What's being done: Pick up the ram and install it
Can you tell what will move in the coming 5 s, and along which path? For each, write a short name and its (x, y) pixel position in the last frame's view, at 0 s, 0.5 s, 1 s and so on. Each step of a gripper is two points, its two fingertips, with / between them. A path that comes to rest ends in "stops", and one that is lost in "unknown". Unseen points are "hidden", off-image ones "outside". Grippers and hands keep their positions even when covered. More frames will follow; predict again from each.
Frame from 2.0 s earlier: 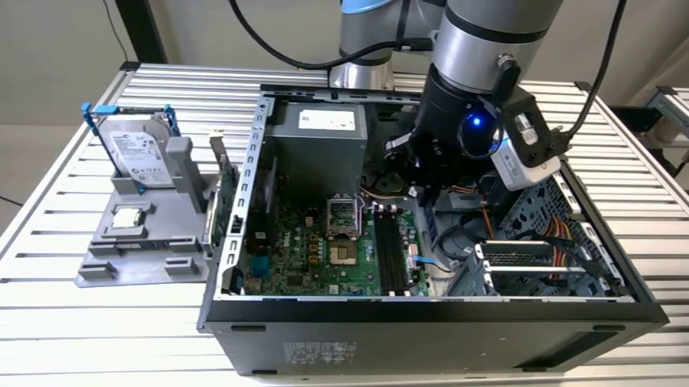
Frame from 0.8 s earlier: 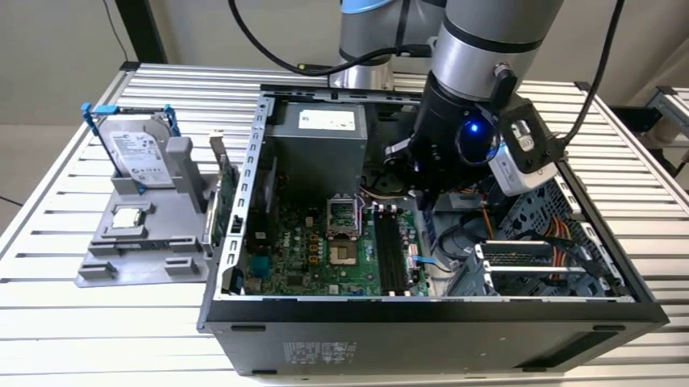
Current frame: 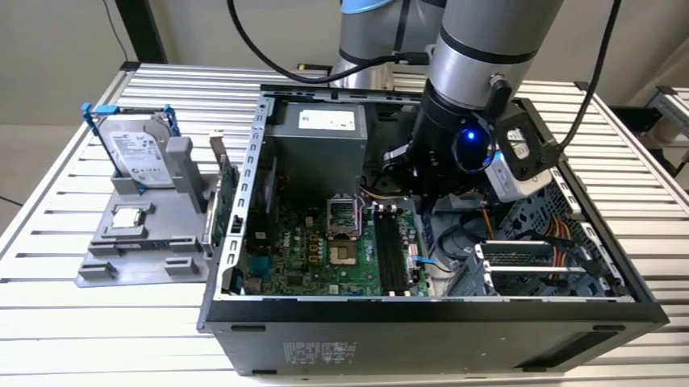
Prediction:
RAM stick: (425, 219) (423, 224) (421, 228) (420, 231) (418, 235) (416, 236) (414, 238) (413, 238) stops
gripper: (423, 209)/(423, 209) (421, 213)/(421, 213) (420, 217)/(420, 217) (418, 221)/(418, 221) (417, 224)/(417, 224) (415, 226)/(415, 226) (415, 227)/(415, 227) (414, 228)/(414, 228) (412, 230)/(412, 230) stops

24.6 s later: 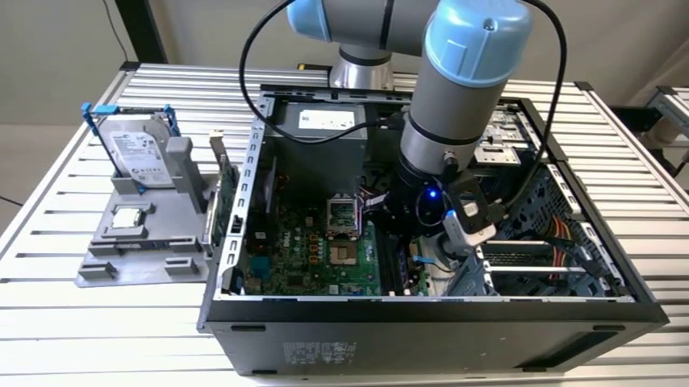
gripper: (400, 246)/(400, 246) (400, 247)/(400, 247) (400, 247)/(400, 247) (400, 247)/(400, 247) (399, 247)/(399, 247) (430, 244)/(372, 241) (431, 241)/(373, 238) (435, 233)/(375, 230) (438, 228)/(376, 225) (405, 232)/(405, 232) (405, 231)/(405, 231)

